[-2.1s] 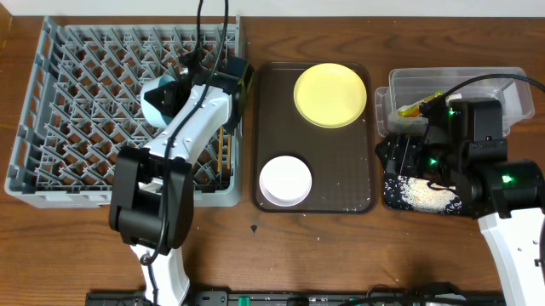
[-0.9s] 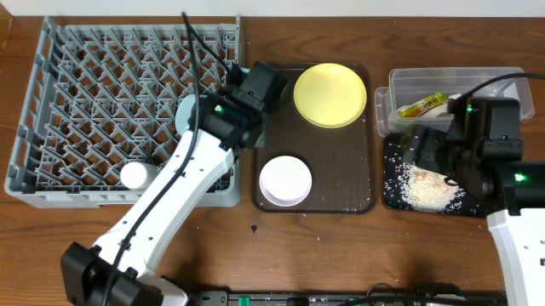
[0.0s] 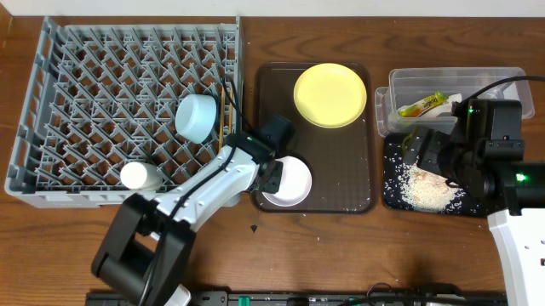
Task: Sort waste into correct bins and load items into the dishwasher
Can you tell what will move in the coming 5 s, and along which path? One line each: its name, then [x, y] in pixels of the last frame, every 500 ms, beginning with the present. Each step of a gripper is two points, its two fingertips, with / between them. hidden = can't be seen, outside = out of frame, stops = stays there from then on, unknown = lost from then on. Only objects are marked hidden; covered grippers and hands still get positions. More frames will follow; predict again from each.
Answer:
white bowl: [285, 181] [271, 159] [258, 138] [140, 94] [103, 105] [113, 112] [125, 116] [119, 116] [121, 102] [130, 110] [135, 113]
robot's left gripper: [253, 177]/[270, 181] [285, 183]/[289, 184] [269, 154]/[270, 155] [120, 98]/[121, 98] [87, 105]/[88, 106] [95, 106]/[98, 107] [105, 103]/[120, 107] [105, 106]/[107, 106] [105, 100]/[110, 101] [109, 108]/[133, 111] [150, 96]/[183, 101]

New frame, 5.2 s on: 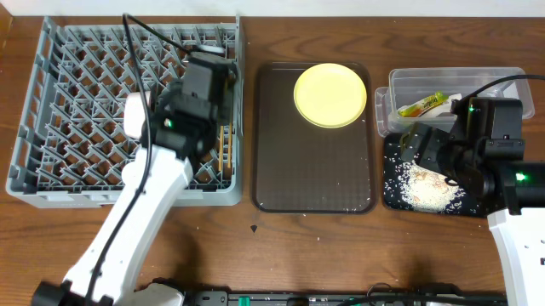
yellow plate: [330, 95] [330, 95] [322, 102] [313, 110] [304, 119] [323, 107] [312, 126] [272, 136] [195, 121] [111, 100] hidden
robot's left gripper: [189, 85]/[221, 91] [277, 112]/[303, 114] [261, 123]/[290, 125] [245, 137]/[276, 141] [244, 140]/[275, 144] [241, 132]/[280, 138] [258, 128]/[289, 131] [263, 136]/[266, 136] [133, 110]/[138, 110] [90, 98]/[95, 99] [98, 103]/[112, 106]
robot's right gripper: [403, 138]/[446, 154] [401, 141]/[426, 150] [343, 126]/[356, 132] [327, 121]/[341, 130] [338, 136]/[338, 136] [364, 116]/[364, 116] [349, 115]/[349, 115] [335, 123]/[346, 117] [349, 129]/[369, 125] stops

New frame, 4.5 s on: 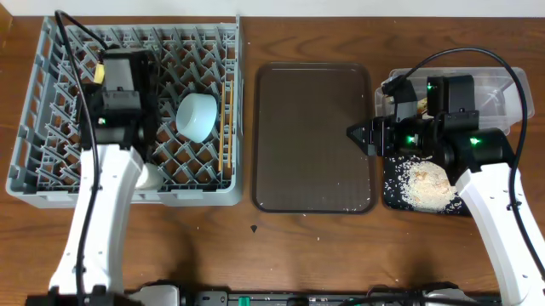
yellow plate: [111, 100] hidden hidden [93, 120] stops
robot's left gripper: [90, 98]/[95, 99] [98, 103]/[112, 106] [88, 90]/[131, 100] [141, 98]/[190, 109] [158, 136]/[210, 142] [160, 137]/[212, 143] [161, 137]/[213, 143] [162, 137]/[214, 143] [162, 137]/[214, 143] [162, 137]/[214, 143] [124, 156]/[178, 152]
robot's right gripper: [349, 131]/[371, 127] [349, 131]/[372, 127] [349, 132]/[372, 129] [348, 132]/[373, 128] [364, 137]/[405, 118] [371, 142]/[416, 120] [371, 184]/[415, 149] [368, 195]/[412, 169] [374, 185]/[419, 166] stops

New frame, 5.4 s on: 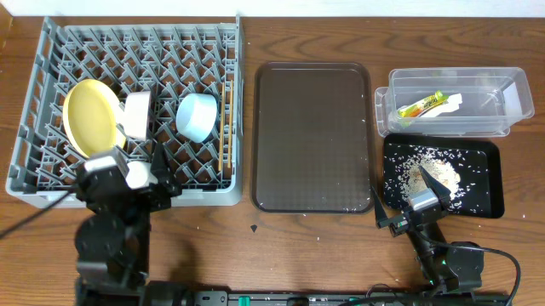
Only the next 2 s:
robot's left gripper: [109, 155]/[160, 144] [126, 171]/[170, 161] [135, 176]/[177, 167] [139, 178]/[181, 170] [139, 178]/[181, 170]

